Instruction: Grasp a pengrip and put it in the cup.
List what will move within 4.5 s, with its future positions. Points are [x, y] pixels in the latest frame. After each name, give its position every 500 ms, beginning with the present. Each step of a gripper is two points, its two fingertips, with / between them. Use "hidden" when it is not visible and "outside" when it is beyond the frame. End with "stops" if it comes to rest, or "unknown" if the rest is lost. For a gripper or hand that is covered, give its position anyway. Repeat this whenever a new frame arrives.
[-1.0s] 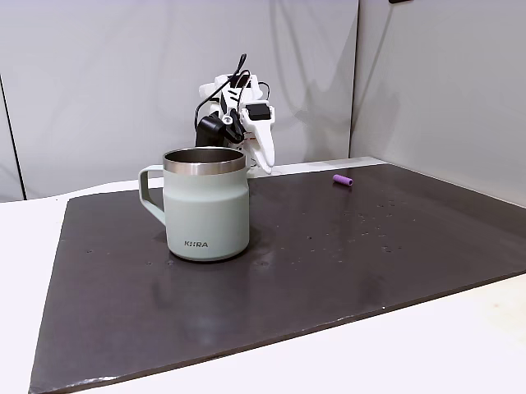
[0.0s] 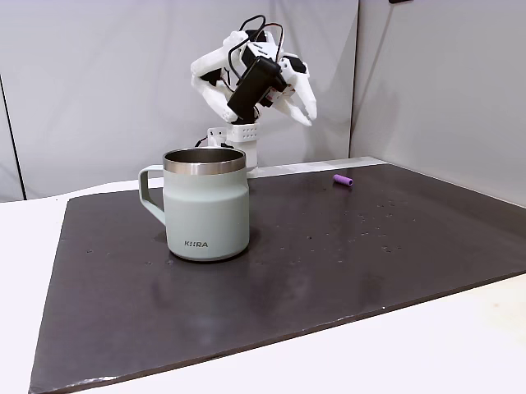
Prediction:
purple pen grip: [343, 180] [343, 180] [343, 180] [343, 180] [343, 180] [343, 181] [346, 163] [303, 140] [259, 116] [216, 93]
white robot gripper: [310, 125]/[314, 118] [342, 128]/[352, 125] [338, 141]/[356, 142] [331, 158]/[351, 161] [332, 173]/[350, 178] [335, 181]/[347, 182] [339, 165]/[351, 165] [298, 142]/[307, 141] [256, 120]/[263, 116] [214, 97]/[219, 92]

